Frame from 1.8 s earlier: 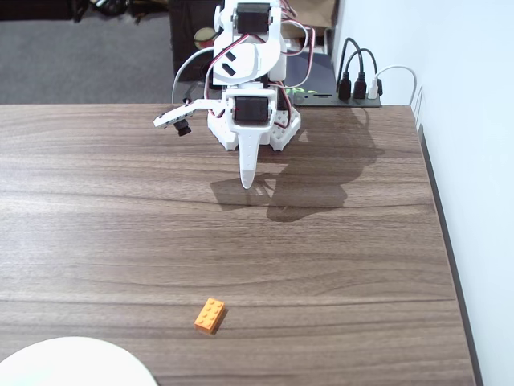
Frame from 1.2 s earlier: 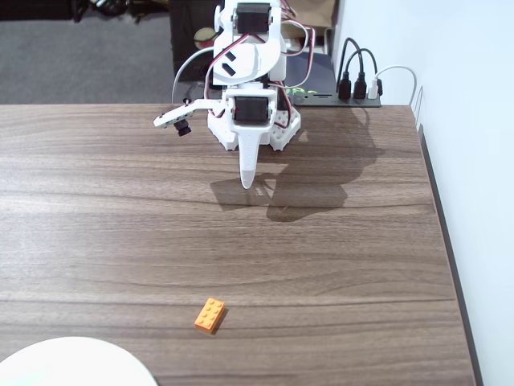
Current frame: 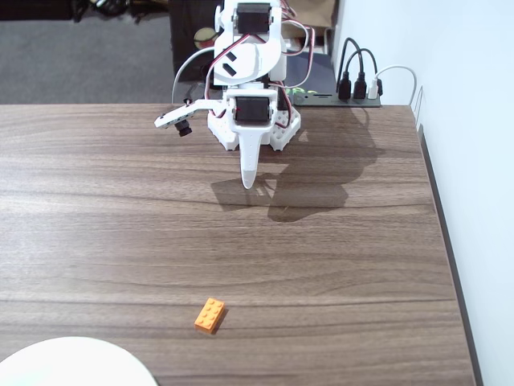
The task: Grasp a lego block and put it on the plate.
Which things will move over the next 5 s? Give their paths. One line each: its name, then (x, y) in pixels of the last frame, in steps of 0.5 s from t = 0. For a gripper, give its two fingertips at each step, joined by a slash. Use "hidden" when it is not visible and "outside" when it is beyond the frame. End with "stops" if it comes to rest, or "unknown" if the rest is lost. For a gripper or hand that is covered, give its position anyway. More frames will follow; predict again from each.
gripper: (249, 187)/(249, 187) (249, 187)/(249, 187) (241, 188)/(241, 188) (214, 188)/(214, 188) (199, 186)/(199, 186) (175, 192)/(175, 192) (161, 207)/(161, 207) (160, 230)/(160, 230) (168, 265)/(176, 270) (201, 292)/(227, 300) (203, 303)/(229, 311)

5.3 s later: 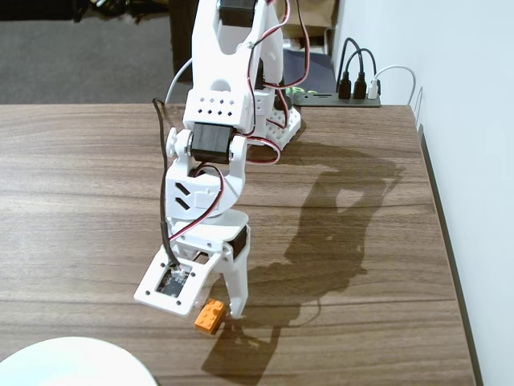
orange lego block: (210, 315) (206, 315) (204, 319) (205, 319) (204, 322) (196, 315) (176, 307) (118, 308) (60, 309) (64, 333) (76, 359)
gripper: (202, 312)/(228, 320) (201, 316)/(212, 320) (200, 320)/(210, 323) (200, 319)/(210, 323) (201, 326)/(211, 329) (200, 327)/(210, 330) (177, 302)/(187, 305) (90, 276)/(97, 281) (43, 305)/(50, 309) (66, 337)/(73, 342) (75, 364)/(82, 369)

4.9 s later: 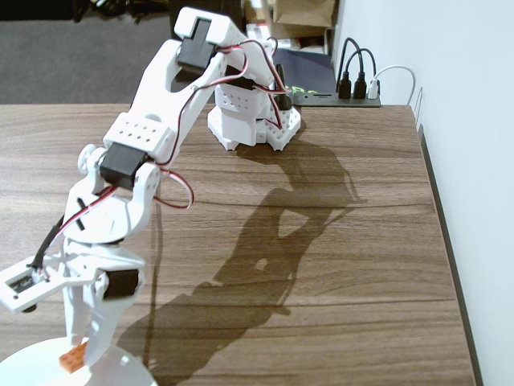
orange lego block: (76, 357) (79, 365) (79, 384) stops
gripper: (76, 360)/(82, 365) (78, 369)/(85, 375) (85, 366)/(98, 378) (126, 314)/(129, 317) (191, 253)/(191, 253) (235, 224)/(235, 224) (264, 215)/(264, 215) (257, 199)/(257, 199) (251, 188)/(251, 188) stops

